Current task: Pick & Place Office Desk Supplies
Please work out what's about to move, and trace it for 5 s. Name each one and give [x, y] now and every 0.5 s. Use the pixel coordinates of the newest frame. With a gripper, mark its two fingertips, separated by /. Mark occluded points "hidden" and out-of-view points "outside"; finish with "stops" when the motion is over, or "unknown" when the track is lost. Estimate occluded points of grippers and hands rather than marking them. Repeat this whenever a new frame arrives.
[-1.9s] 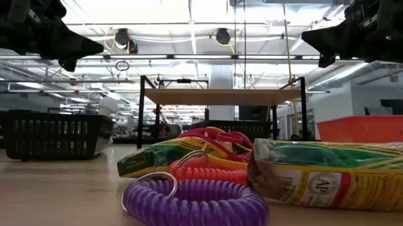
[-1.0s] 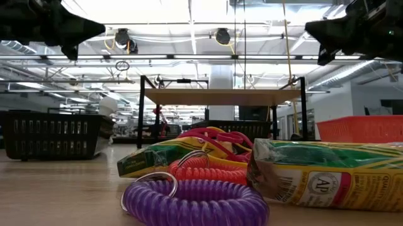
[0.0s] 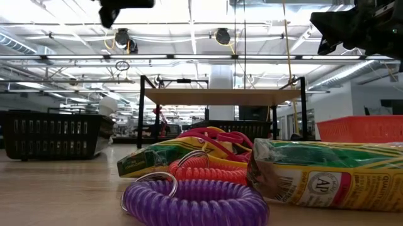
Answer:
yellow shoelace: [225, 141] [225, 141] [225, 141] [225, 141] [225, 141] [226, 142] [227, 123] [216, 101] [205, 66] [198, 40] [191, 28]
pink shoelace: [220, 144] [220, 144] [220, 144] [220, 144] [220, 144] [219, 144] [218, 141] [218, 141] [215, 133] [210, 132] [206, 139]
robot's left gripper: [157, 2]/[157, 2] [225, 31]/[227, 25] [224, 102]/[248, 75] [203, 125]/[228, 104] [205, 143]/[227, 128] [213, 139]/[224, 131] [230, 95]/[230, 94] [219, 7]/[219, 7] [214, 19]/[214, 19] outside outside

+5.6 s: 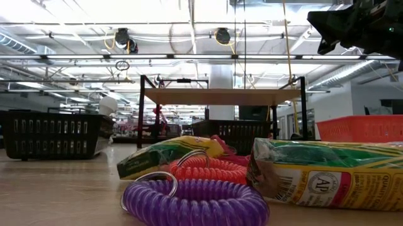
yellow shoelace: [183, 14] hidden hidden hidden hidden [88, 23] [87, 37] [94, 26] [111, 39] [89, 49] [71, 63]
robot's left gripper: outside outside outside outside outside [101, 5]/[101, 5] [97, 23]/[97, 23] outside [114, 11]/[114, 11] [102, 27]/[102, 27] [92, 51]/[92, 51]

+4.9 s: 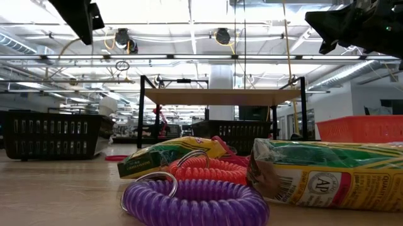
yellow shoelace: [72, 58] [69, 82] [66, 99] [60, 125] [55, 146] stops
robot's left gripper: [92, 45]/[92, 45] [92, 66]/[92, 66] [80, 86]/[80, 85] [79, 89]/[71, 84] [107, 43]/[98, 34] outside [124, 20]/[124, 20] [122, 54]/[122, 54] [116, 71]/[116, 71] [118, 74]/[117, 73] [120, 73]/[119, 72]
robot's right gripper: [305, 36]/[304, 36] [305, 36]/[304, 36] [305, 36]/[304, 36] [305, 36]/[304, 36] [305, 36]/[304, 36] [304, 37]/[304, 37] [303, 42]/[303, 42] [303, 42]/[303, 42] [303, 42]/[303, 42] [295, 48]/[295, 48] [311, 58]/[310, 59]

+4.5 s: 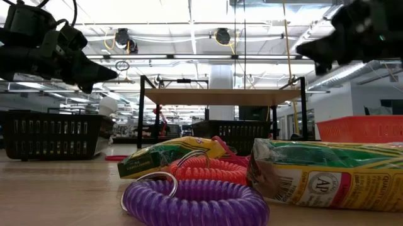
pink shoelace: [199, 155] [199, 155] [199, 155] [199, 155] [199, 155] [199, 155] [199, 155] [199, 155] [202, 154] [219, 149] [208, 154]
red coil keychain: hidden hidden hidden hidden hidden hidden hidden hidden hidden [344, 77] [341, 87]
robot's right gripper: [295, 48]/[295, 48] [311, 58]/[310, 59] [352, 53]/[326, 65] [319, 75]/[299, 82] [300, 90]/[276, 98] [291, 101]/[273, 109] [334, 119]/[318, 130] [347, 174]/[332, 180] [339, 189]/[334, 191] [319, 73]/[318, 74] [326, 89]/[325, 89]

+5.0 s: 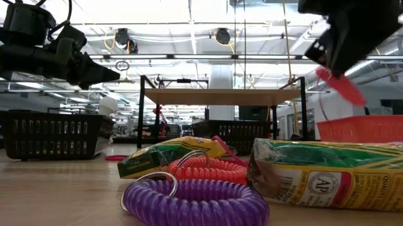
red coil keychain: [341, 87] [311, 77] hidden hidden hidden [306, 36] [299, 26] [264, 33] [232, 65] hidden hidden
robot's right gripper: [326, 89]/[325, 89] [299, 66]/[298, 67] outside [299, 4]/[298, 4] [304, 25]/[303, 25] [304, 46]/[304, 47] [300, 27]/[300, 28] [257, 36]/[257, 36] [226, 81]/[227, 82] [227, 126]/[227, 126] [228, 137]/[228, 137]

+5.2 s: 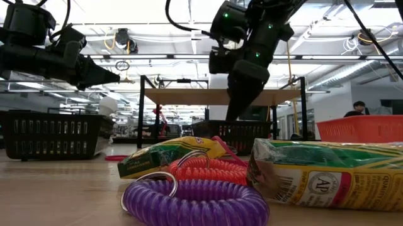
robot's left gripper: [121, 77]/[121, 77] [120, 77]/[121, 77] [120, 78]/[120, 78] [121, 77]/[121, 77] [120, 78]/[121, 77] [119, 85]/[119, 85] [119, 87]/[119, 86] [125, 56]/[125, 56] [142, 26]/[142, 26] [178, 19]/[178, 19] [181, 46]/[182, 43]
robot's right gripper: [226, 127]/[226, 128] outside/[229, 1] outside [303, 15]/[303, 15] [305, 37]/[305, 37] [303, 48]/[303, 48] [303, 47]/[303, 47] [303, 48]/[303, 48] [304, 44]/[304, 44] [304, 40]/[304, 40] [305, 39]/[305, 39]

